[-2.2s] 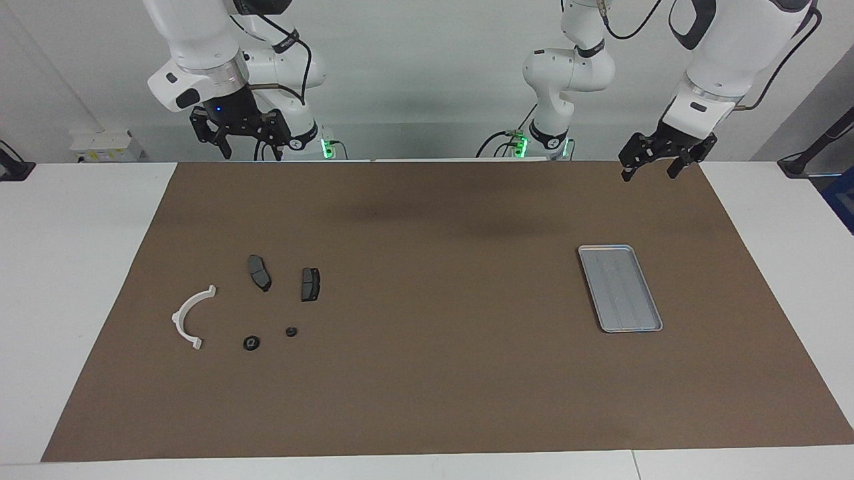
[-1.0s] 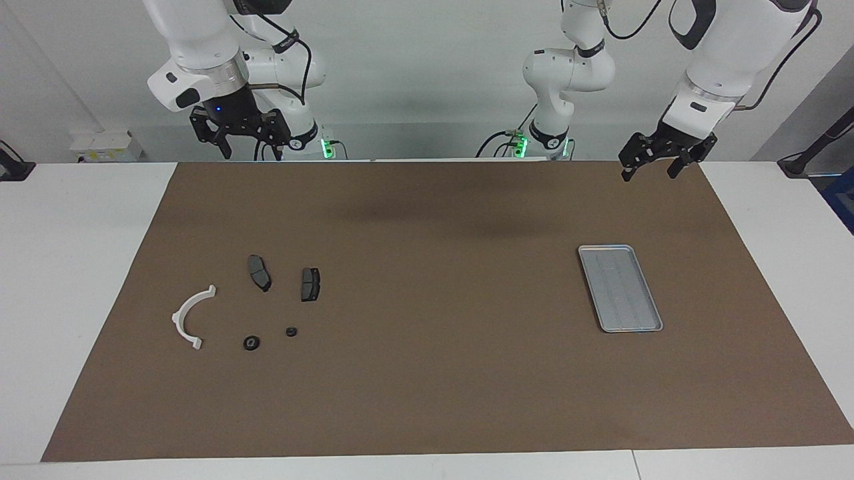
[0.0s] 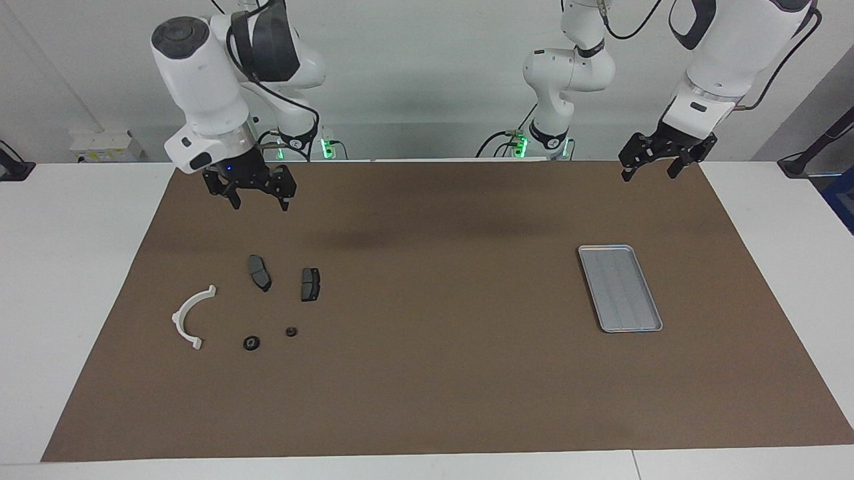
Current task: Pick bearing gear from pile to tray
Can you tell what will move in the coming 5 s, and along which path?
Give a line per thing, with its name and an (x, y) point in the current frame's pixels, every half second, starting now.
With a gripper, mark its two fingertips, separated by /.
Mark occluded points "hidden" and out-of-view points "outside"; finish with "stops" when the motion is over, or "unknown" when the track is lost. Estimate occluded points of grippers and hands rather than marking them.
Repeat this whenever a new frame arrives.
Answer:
small black bearing gear: (291, 332) (291, 332) (291, 332) (291, 332) (291, 332) (291, 331) (307, 305) (335, 261) (429, 237) (452, 258) (456, 273)
robot's right gripper: (243, 232)/(287, 234) (260, 297)/(298, 304) (272, 321)/(307, 333) (278, 327)/(311, 339) (282, 332)/(301, 340) (289, 335)/(297, 338) (278, 318)/(288, 321) (326, 261)/(336, 265) (422, 235)/(430, 240) (447, 256)/(455, 260) (452, 277)/(459, 281)

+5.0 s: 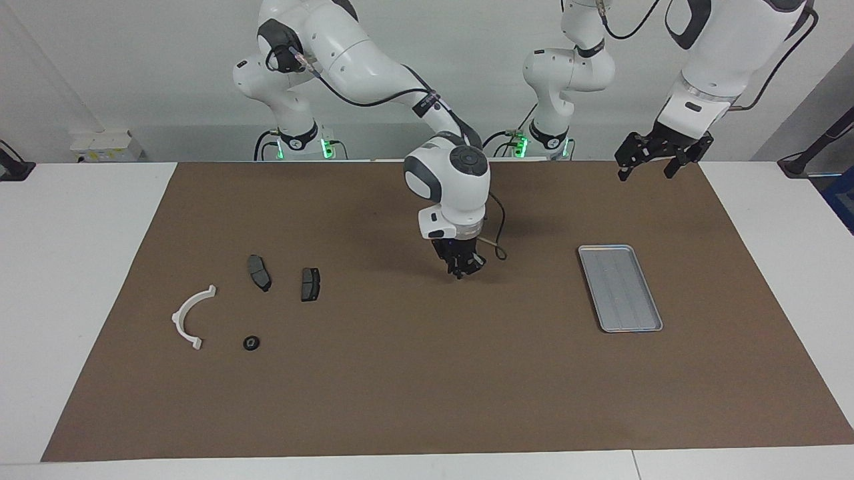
small black bearing gear: (456, 273) (452, 280) (451, 279) hidden (451, 279) (451, 279) (451, 279) (451, 279) (450, 279) (450, 279) (503, 269)
large black bearing gear: (251, 343) (251, 343) (251, 343) (251, 343) (251, 343) (251, 343) (251, 343) (251, 343) (251, 343) (251, 343) (248, 324)
robot's left gripper: (624, 177)/(666, 174) (620, 180)/(660, 175) (620, 182)/(660, 177) (569, 200)/(608, 193) (479, 242)/(513, 232) (445, 274)/(477, 263) (442, 279)/(471, 268) (441, 284)/(469, 273) (440, 284)/(466, 275) (451, 282)/(461, 279) (484, 285)/(492, 282)
robot's right gripper: (452, 277)/(459, 281) (450, 281)/(457, 285) (439, 274)/(457, 286) (380, 277)/(413, 297) (281, 297)/(316, 314) (237, 321)/(272, 333) (235, 331)/(269, 342) (241, 336)/(269, 345) (248, 340)/(261, 344) (248, 340)/(261, 343) (239, 323)/(253, 326)

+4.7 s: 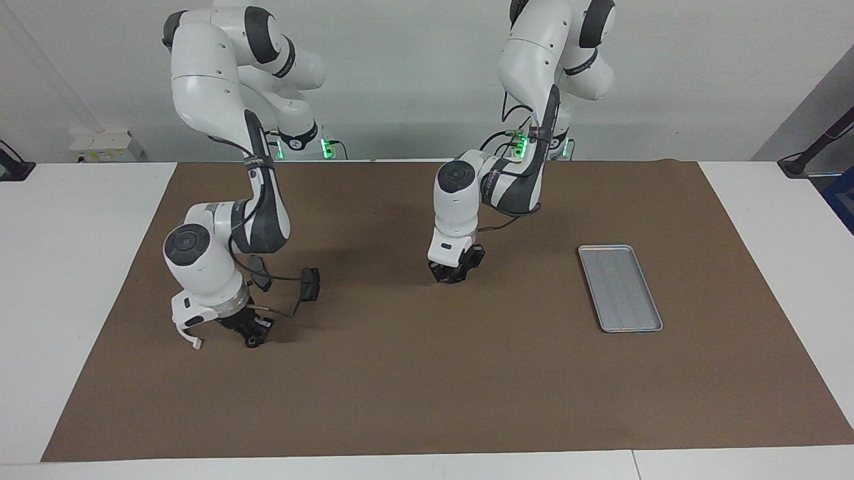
small black bearing gear: (450, 279) (553, 260) (642, 251) (641, 262) (636, 272) (622, 273) (613, 271) stops
large black bearing gear: (252, 340) (245, 309) (305, 267) (379, 254) (438, 252) (450, 271) (452, 279) stops
robot's left gripper: (454, 284)/(463, 280) (547, 265)/(557, 263) (640, 251)/(650, 250) (645, 264)/(655, 264) (635, 274)/(644, 273) (621, 277)/(630, 277) (610, 272)/(619, 272) (600, 269)/(615, 269) (587, 267)/(622, 265) (490, 263)/(523, 255) (450, 278)/(482, 268)
robot's right gripper: (247, 335)/(260, 338) (239, 304)/(253, 308) (299, 261)/(315, 265) (390, 238)/(403, 244) (433, 248)/(445, 254) (450, 273)/(461, 278) (449, 276)/(460, 282) (422, 272)/(451, 292) (353, 259)/(390, 276) (248, 265)/(295, 267) (217, 269)/(264, 269)

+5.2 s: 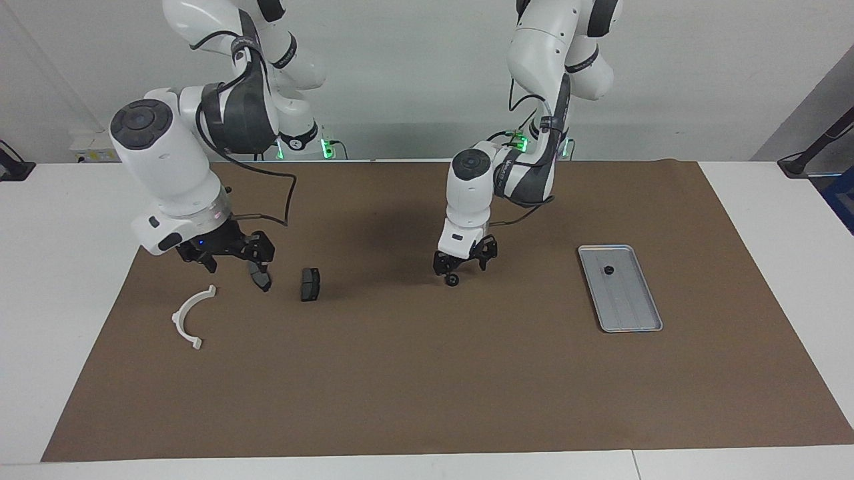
large black bearing gear: (452, 280) (452, 280) (452, 280) (454, 280) (470, 285) (537, 293) (610, 297) (618, 296) stops
robot's left gripper: (446, 282)/(478, 271) (444, 283)/(476, 273) (438, 281)/(468, 272) (447, 280)/(458, 276) (464, 288)/(476, 284) (568, 291)/(581, 289) (609, 293)/(622, 292) (620, 292)/(633, 291) (616, 292)/(628, 292) (612, 293)/(625, 293) (608, 291)/(641, 291)
robot's right gripper: (213, 269)/(260, 270) (216, 261)/(264, 261) (221, 213)/(269, 213) (219, 185)/(267, 185) (222, 184)/(269, 183) (225, 188)/(271, 187) (224, 190)/(271, 190) stops

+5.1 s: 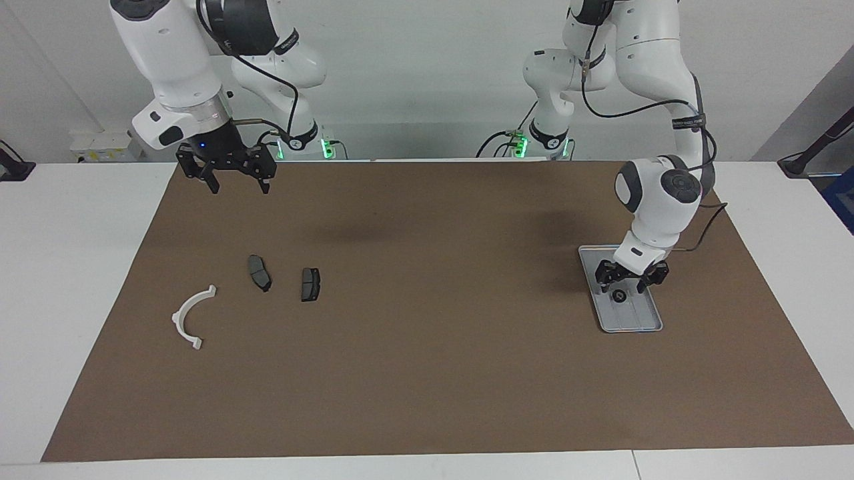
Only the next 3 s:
robot's left gripper: (612, 291)/(648, 291) (665, 258)/(705, 252) (681, 200)/(722, 193) (659, 170)/(701, 166) (660, 171)/(701, 166) (657, 170)/(701, 167) (653, 170)/(697, 168)

